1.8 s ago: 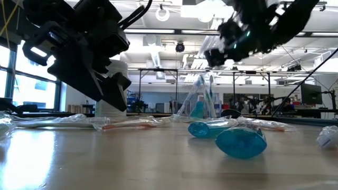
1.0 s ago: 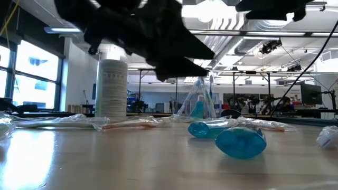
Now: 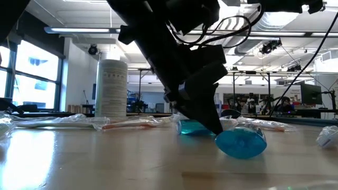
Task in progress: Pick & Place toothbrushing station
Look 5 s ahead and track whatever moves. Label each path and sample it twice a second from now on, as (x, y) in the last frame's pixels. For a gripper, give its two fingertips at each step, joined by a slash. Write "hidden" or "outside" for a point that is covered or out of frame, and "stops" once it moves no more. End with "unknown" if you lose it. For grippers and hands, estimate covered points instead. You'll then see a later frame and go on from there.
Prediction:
small blue mouthwash bottle: (204, 127) (189, 30) hidden hidden hidden hidden hidden hidden hidden hidden hidden
robot's left gripper: (202, 141)/(208, 145) (210, 39)/(215, 32) outside outside outside outside outside outside outside outside outside
robot's right gripper: (249, 1)/(258, 9) outside/(249, 3) outside outside outside outside outside outside outside outside outside

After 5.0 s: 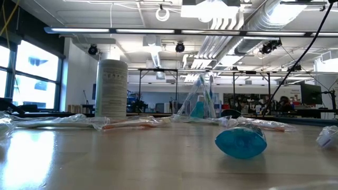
small blue mouthwash bottle: hidden hidden hidden hidden hidden hidden (205, 8) (194, 42) (193, 68) (192, 78) (190, 84)
robot's left gripper: outside outside outside outside outside outside outside (197, 33)/(200, 30) (196, 65)/(199, 64) (193, 82)/(195, 81) (190, 82)/(193, 81)
robot's right gripper: outside outside outside outside outside outside outside outside/(248, 1) outside outside outside

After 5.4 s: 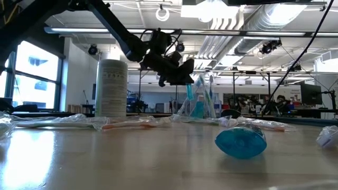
small blue mouthwash bottle: (189, 89) (191, 96) (194, 103) (195, 106) stops
wrapped pink toothbrush: (127, 120) (127, 120) (127, 120) (127, 120) (127, 120) (127, 120) (127, 120) (127, 120) (127, 121) (127, 121) (147, 91)
robot's left gripper: (191, 83)/(194, 82) (191, 90)/(194, 89) (195, 98)/(199, 98) (195, 100)/(201, 98) (198, 93)/(204, 91) (193, 77)/(196, 79) (132, 81)/(128, 78) (126, 102)/(120, 100) (129, 124)/(124, 125) (127, 129)/(126, 129) (152, 90)/(152, 90)
robot's right gripper: (230, 3)/(247, 3) (226, 5)/(242, 4) (226, 4)/(242, 4) (231, 3)/(247, 3) (231, 4)/(247, 3) outside outside stops

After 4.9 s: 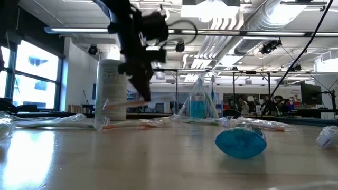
wrapped pink toothbrush: (139, 102) (177, 45) (181, 55) (179, 66) (178, 73) (183, 64) (189, 63) (190, 73) (188, 80) (188, 82) (187, 89)
robot's left gripper: (148, 102)/(148, 102) (181, 38)/(181, 38) (182, 47)/(182, 46) (180, 62)/(180, 62) (178, 64)/(178, 64) (183, 57)/(183, 57) (190, 51)/(190, 51) (191, 68)/(191, 68) (189, 73)/(189, 73) (190, 75)/(190, 75) (189, 75)/(189, 75)

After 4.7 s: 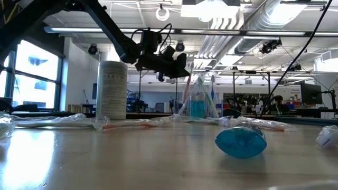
wrapped pink toothbrush: (188, 82) (187, 93) (186, 97) stops
robot's left gripper: (190, 75)/(190, 75) (189, 76)/(190, 75) (189, 74)/(193, 72) (181, 45)/(183, 43) (110, 39)/(111, 35) (87, 54)/(90, 55) (69, 92)/(75, 93) (74, 109)/(82, 109) (73, 111)/(81, 111) (72, 115)/(80, 115) (64, 126)/(72, 127)
robot's right gripper: outside outside outside outside outside outside outside (214, 3)/(223, 9) (208, 8)/(217, 12) (208, 5)/(215, 12) (208, 8)/(216, 13)

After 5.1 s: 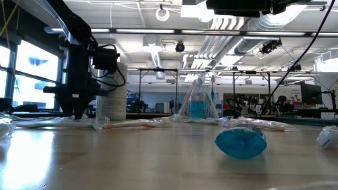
wrapped blue toothbrush: (68, 120) (100, 85) (133, 50) (158, 23) (171, 17) (180, 24) (187, 34) (202, 51) (217, 67) (220, 79) (219, 89)
robot's left gripper: (64, 126)/(72, 128) (71, 128)/(72, 128) (119, 91)/(119, 91) outside outside (188, 4)/(188, 3) (189, 18)/(186, 6) (185, 30)/(181, 17) (179, 43)/(174, 33) (176, 50)/(169, 41) (173, 54)/(167, 45)
robot's right gripper: (208, 7)/(215, 12) outside/(208, 2) outside outside outside outside (207, 11)/(207, 12) (227, 36)/(228, 36) (219, 58)/(220, 58) (215, 83)/(216, 83) (209, 85)/(216, 86)

